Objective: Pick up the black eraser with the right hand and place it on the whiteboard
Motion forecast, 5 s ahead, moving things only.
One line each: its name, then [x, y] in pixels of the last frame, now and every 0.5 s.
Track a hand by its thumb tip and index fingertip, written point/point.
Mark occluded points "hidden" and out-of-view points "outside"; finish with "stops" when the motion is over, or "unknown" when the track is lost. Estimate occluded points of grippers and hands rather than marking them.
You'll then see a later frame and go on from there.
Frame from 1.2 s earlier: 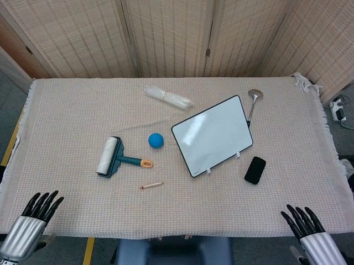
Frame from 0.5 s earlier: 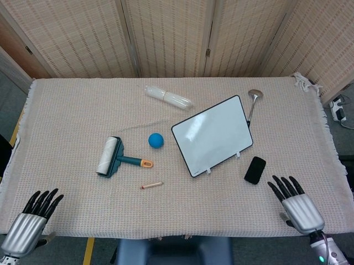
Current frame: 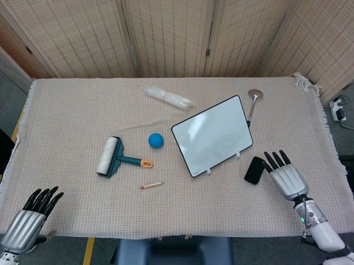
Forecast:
black eraser: [255, 170] [255, 170] [255, 170] [256, 170] [254, 168] [248, 159] [237, 148] [226, 140] [223, 140] stops
left robot hand: [56, 231]/[63, 193] [53, 229]/[59, 191] [51, 229]/[57, 190] [50, 229]/[56, 190] [50, 229]/[56, 190] [49, 229]/[55, 190] [47, 229]/[51, 190] [43, 228]/[44, 188] [39, 227]/[37, 187] stops
right robot hand: [273, 183]/[263, 162] [258, 178]/[251, 161] [250, 178]/[245, 164] [247, 178]/[245, 167] [246, 178]/[243, 166] [239, 167]/[239, 156] [229, 155]/[230, 143] [218, 148]/[219, 136] [216, 149]/[215, 134] [227, 161]/[222, 137] [242, 177]/[234, 146]

